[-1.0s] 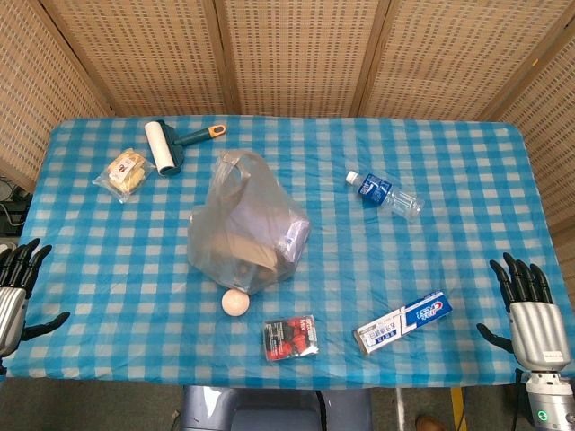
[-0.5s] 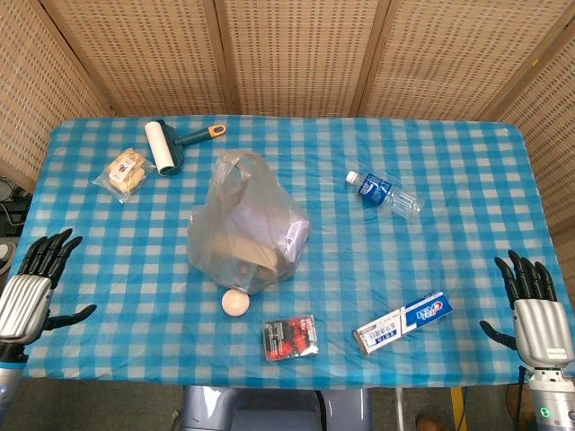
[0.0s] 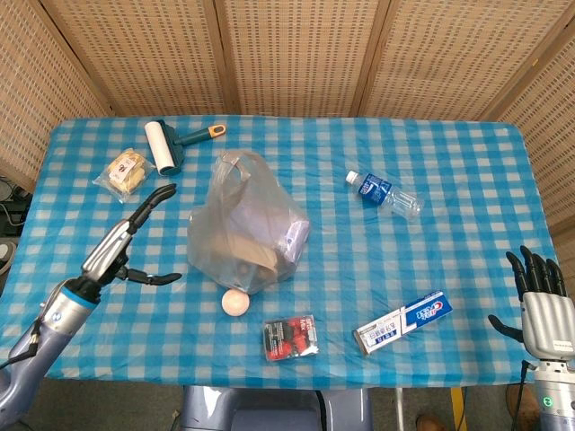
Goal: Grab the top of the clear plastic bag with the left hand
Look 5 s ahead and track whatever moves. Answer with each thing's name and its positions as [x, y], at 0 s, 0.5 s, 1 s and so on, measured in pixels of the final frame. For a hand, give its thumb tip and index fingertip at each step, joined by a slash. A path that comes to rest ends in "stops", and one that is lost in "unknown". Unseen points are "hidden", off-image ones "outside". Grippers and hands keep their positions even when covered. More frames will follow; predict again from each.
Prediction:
translucent plastic bag with items: [248, 228] [248, 228] [249, 229] [249, 231] [251, 233] [255, 233] [259, 231] [263, 230] [264, 233] [265, 231] [266, 226]
left robot hand: [181, 276]/[175, 185] [226, 249]/[217, 170] [243, 246]/[243, 165] [246, 251]/[257, 176] [259, 255]/[267, 184] [290, 251]/[304, 180] [313, 243]/[330, 181] [328, 223]/[345, 194] [334, 215]/[336, 224] [305, 206]/[298, 207] [261, 181]/[270, 175]
right robot hand: [489, 316]/[507, 252] [498, 312]/[520, 250] [499, 312]/[521, 250] [499, 312]/[521, 250] [499, 312]/[521, 250] [497, 312]/[519, 250] [496, 312]/[518, 250] [495, 312]/[516, 250] stops

